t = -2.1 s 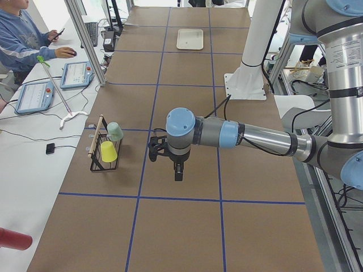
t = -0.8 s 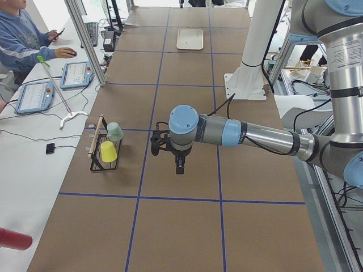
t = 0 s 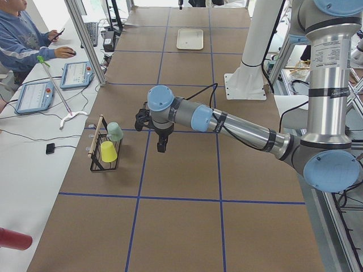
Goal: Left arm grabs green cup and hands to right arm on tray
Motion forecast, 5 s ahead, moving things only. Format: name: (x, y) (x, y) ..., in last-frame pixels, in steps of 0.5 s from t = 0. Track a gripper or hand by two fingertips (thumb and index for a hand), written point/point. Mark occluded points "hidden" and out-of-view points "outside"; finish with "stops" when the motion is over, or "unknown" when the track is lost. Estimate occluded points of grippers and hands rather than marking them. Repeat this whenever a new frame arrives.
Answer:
pale green cup: (115, 131) (115, 131) (115, 131) (115, 131) (115, 131) (115, 131) (115, 131) (115, 131) (115, 129) (116, 121) (119, 112)
hand on the right: (70, 49)/(76, 52) (70, 49)/(76, 52) (70, 49)/(76, 52) (70, 49)/(76, 52) (68, 47)/(74, 50) (62, 42)/(68, 45) (58, 39)/(64, 42) (55, 38)/(61, 41) (53, 37)/(59, 40) stops
robot's left gripper: (163, 149)/(168, 131) (146, 133)/(150, 117) (132, 128)/(136, 114) (124, 130)/(128, 117) (120, 134)/(124, 121) (118, 134)/(122, 122) (115, 134)/(119, 122) (113, 136)/(118, 124) (113, 134)/(117, 124) (106, 125)/(110, 116) (116, 116)/(120, 107)

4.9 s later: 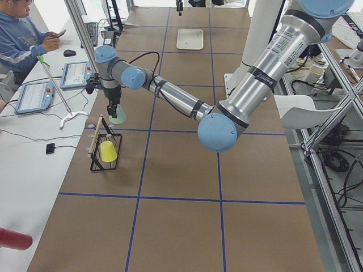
pale green cup: (117, 114) (132, 97) (154, 67) hidden hidden (178, 20) (180, 19) (183, 18) (186, 17) (188, 16) (189, 16)
hand on the left: (56, 33)/(58, 36) (56, 34)/(58, 37) (55, 33)/(58, 36) (55, 33)/(59, 36) (55, 33)/(59, 36) (55, 32)/(59, 34) (55, 32)/(58, 34) (51, 35)/(54, 38) (45, 42)/(47, 46) (39, 50)/(40, 55) (33, 56)/(35, 61)
hand on the right: (52, 37)/(59, 40) (56, 34)/(60, 30) (55, 34)/(61, 35) (54, 35)/(61, 37) (54, 35)/(61, 37) (53, 35)/(60, 37) (51, 35)/(58, 37) (42, 42)/(48, 44) (25, 55)/(30, 58) (8, 68)/(12, 72) (18, 66)/(21, 73)
robot's left gripper: (115, 117)/(118, 108) (130, 101)/(132, 92) (157, 70)/(155, 61) (170, 46)/(167, 36) (175, 32)/(170, 21) (180, 30)/(173, 20) (184, 29)/(177, 19) (186, 26)/(178, 16) (188, 25)/(179, 16) (192, 26)/(184, 17) (193, 25)/(185, 16)
robot's right gripper: (181, 16)/(178, 12) (177, 18)/(175, 14) (171, 28)/(171, 26) (170, 33)/(172, 34) (173, 26)/(176, 31) (174, 17)/(178, 28) (181, 17)/(184, 29) (186, 18)/(190, 32) (187, 17)/(189, 30) stops

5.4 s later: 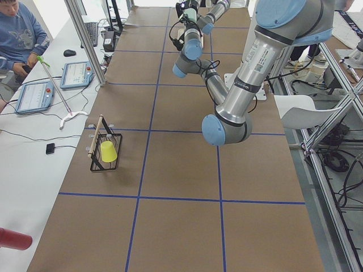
pale green cup: (190, 16) (191, 16) (190, 17) (187, 20) (184, 22) (182, 24) (180, 25) (179, 27) (182, 27) (185, 28) (188, 29)
hand on the left: (29, 61)/(31, 66) (23, 59)/(24, 64) (19, 57)/(20, 62) outside outside outside outside (57, 27)/(62, 27) stops
hand on the right: (26, 65)/(28, 74) (24, 64)/(26, 70) (25, 62)/(28, 65) (35, 54)/(38, 55) (45, 46)/(49, 46) (50, 42)/(54, 41) outside outside outside outside outside
robot's left gripper: (194, 24)/(186, 16) (195, 24)/(187, 16) (195, 24)/(187, 16) (197, 26)/(186, 15) (194, 32)/(183, 20) (180, 45)/(171, 31) (169, 58)/(160, 42) (156, 80)/(149, 62) (148, 103)/(144, 85) (143, 126)/(143, 107) (145, 136)/(146, 119)
robot's right gripper: (187, 16)/(189, 28) (189, 17)/(191, 27) (191, 20)/(192, 24) (191, 21)/(191, 22) (188, 23)/(188, 24) (181, 34)/(181, 34) (176, 28)/(176, 29) (179, 25)/(179, 25) (185, 25)/(185, 25) (187, 24)/(187, 24) (188, 27)/(188, 26)

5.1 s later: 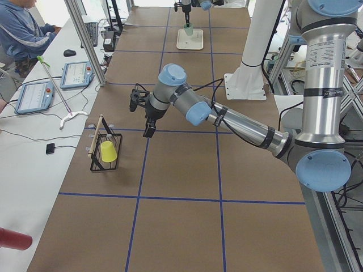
robot's left gripper: (145, 136)/(147, 119) (146, 134)/(148, 118) (148, 133)/(149, 116) (150, 135)/(151, 119) (158, 146)/(162, 130) (164, 166)/(169, 148) (163, 178)/(166, 158) (165, 178)/(166, 158) (165, 178)/(167, 158) stops
robot's right gripper: (189, 27)/(189, 27) (189, 31)/(189, 31) (189, 31)/(188, 28) (186, 17)/(186, 13) (184, 10)/(184, 7) (181, 2)/outside (180, 2)/outside (180, 3)/outside (181, 4)/outside stops

